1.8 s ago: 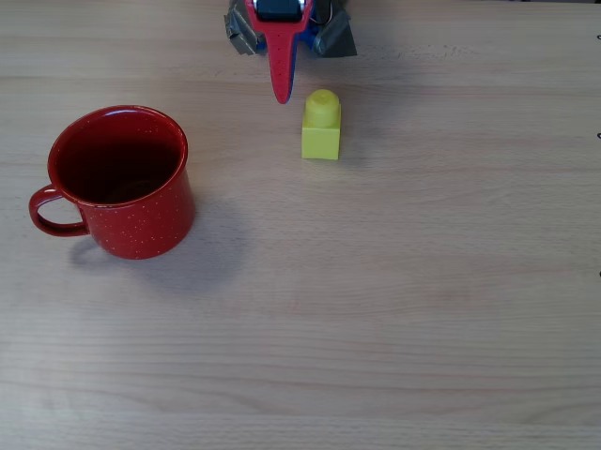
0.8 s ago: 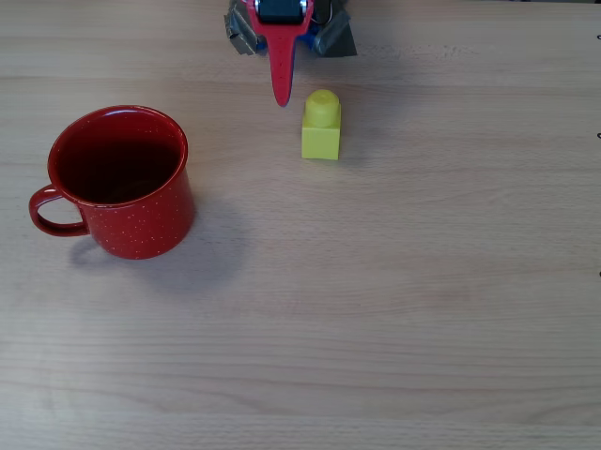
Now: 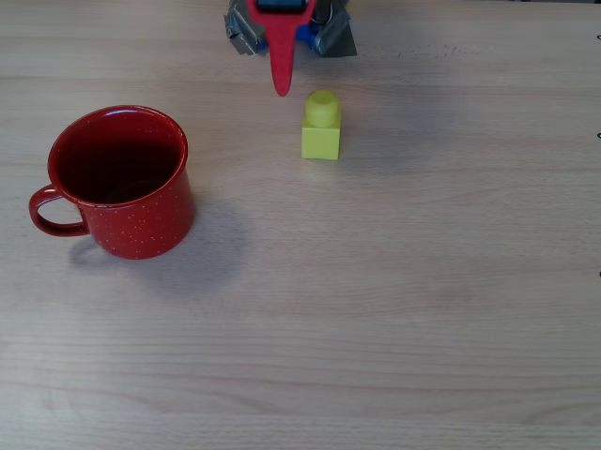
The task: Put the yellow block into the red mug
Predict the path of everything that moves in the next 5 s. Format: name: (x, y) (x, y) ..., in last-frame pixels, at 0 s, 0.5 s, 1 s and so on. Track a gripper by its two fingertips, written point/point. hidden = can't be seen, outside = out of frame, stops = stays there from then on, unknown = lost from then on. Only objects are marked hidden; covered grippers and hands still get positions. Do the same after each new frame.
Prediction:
yellow block: (321, 126) (321, 126) (321, 126) (321, 126) (321, 126) (321, 126) (321, 126) (321, 125) (319, 124) (295, 111) (226, 82)
red and blue gripper: (282, 95)/(284, 89) (314, 94)/(312, 82) (330, 72)/(327, 58) (334, 80)/(332, 54) (332, 115)/(332, 72) (330, 150)/(331, 96) (323, 174)/(325, 114) (315, 177)/(319, 119) (314, 164)/(318, 117) (287, 146)/(296, 104) (214, 118)/(236, 78)

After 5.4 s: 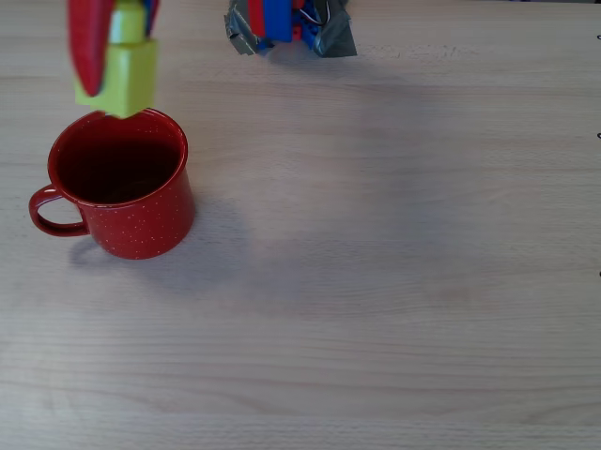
yellow block: (118, 62) (91, 116) (120, 141) (127, 170) (132, 198) stops
red speckled mug: (117, 182) (117, 182) (117, 182) (114, 187) (111, 192) stops
red and blue gripper: (91, 95)/(140, 58) (68, 148)/(113, 107) (99, 171)/(136, 129) (92, 192)/(136, 145) (78, 207)/(131, 153) (72, 197)/(124, 148) (92, 153)/(124, 130) (192, 105)/(201, 106) (279, 69)/(283, 73) (291, 60)/(293, 62) (288, 72)/(290, 72)

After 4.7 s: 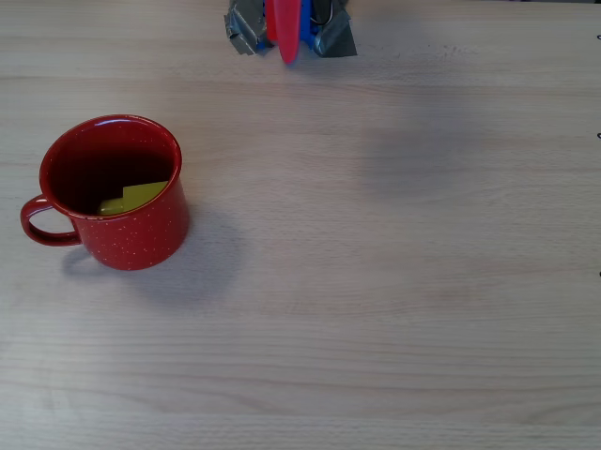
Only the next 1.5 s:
red and blue gripper: (288, 63)/(290, 64) (288, 76)/(290, 76) (288, 89)/(290, 88) (287, 102)/(289, 100)

